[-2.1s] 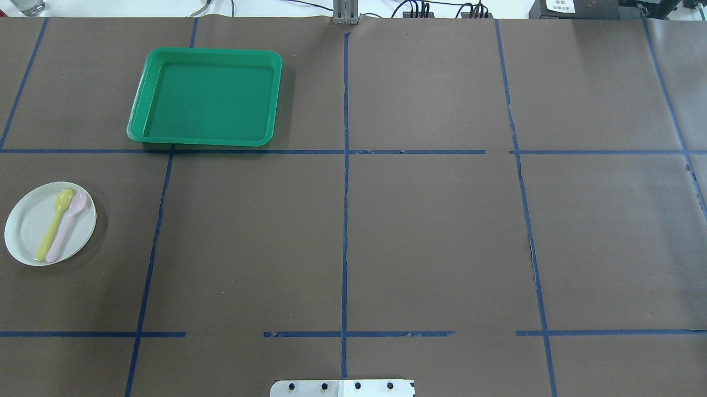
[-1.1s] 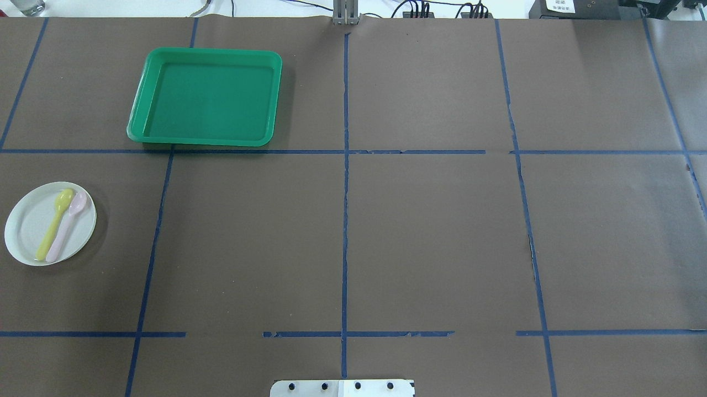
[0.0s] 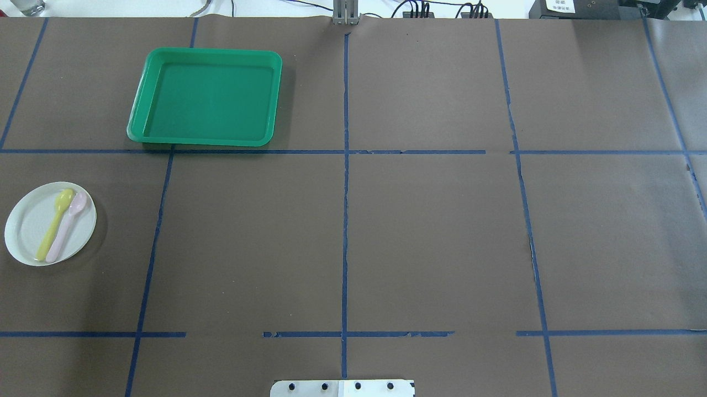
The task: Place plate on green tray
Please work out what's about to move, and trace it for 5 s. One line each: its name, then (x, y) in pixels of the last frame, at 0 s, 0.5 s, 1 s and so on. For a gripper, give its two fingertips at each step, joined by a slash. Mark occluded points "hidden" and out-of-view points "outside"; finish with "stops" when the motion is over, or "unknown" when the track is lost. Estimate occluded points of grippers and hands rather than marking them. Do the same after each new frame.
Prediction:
white plate: (51, 224) (51, 224) (51, 224) (51, 224) (51, 224) (54, 223) (67, 229) (83, 226) (123, 189) (155, 132) (176, 99)
yellow spoon: (54, 224) (54, 224) (54, 224) (54, 224) (54, 224) (59, 223) (70, 229) (87, 228) (125, 190) (158, 133) (178, 100)
pink spoon: (66, 227) (66, 227) (66, 227) (66, 227) (66, 227) (71, 225) (83, 230) (101, 228) (140, 189) (173, 132) (192, 98)
black robot gripper: outside (9, 202)/(0, 208) (23, 208)/(8, 213) (29, 211)/(13, 216) (30, 215)/(18, 217) (28, 213)/(23, 215) (35, 217)/(32, 219) (52, 215)/(48, 217) (88, 181)/(85, 183) (119, 129)/(115, 131) (139, 95)/(136, 98)

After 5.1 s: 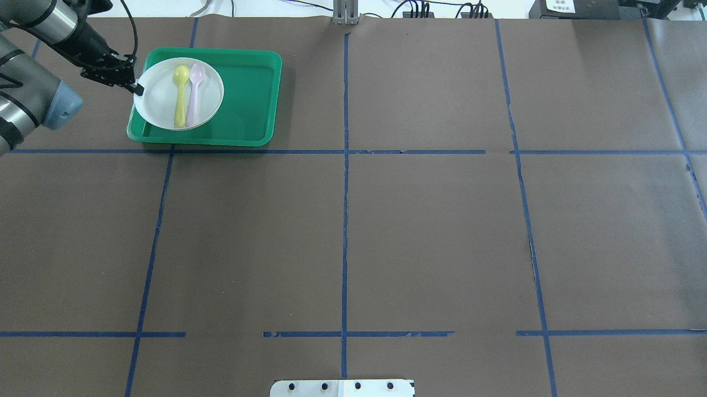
white plate: (179, 94) (189, 82) (204, 92) (210, 100) stops
yellow spoon: (181, 95) (191, 82) (205, 93) (211, 101) stops
pink spoon: (194, 93) (205, 81) (218, 91) (224, 98) stops
black robot gripper: (143, 90)/(139, 93) (154, 81)/(151, 84) (170, 92)/(166, 94) (179, 98)/(170, 101) (178, 100)/(153, 104) (109, 103)/(87, 109) (39, 107)/(21, 113) outside outside outside outside

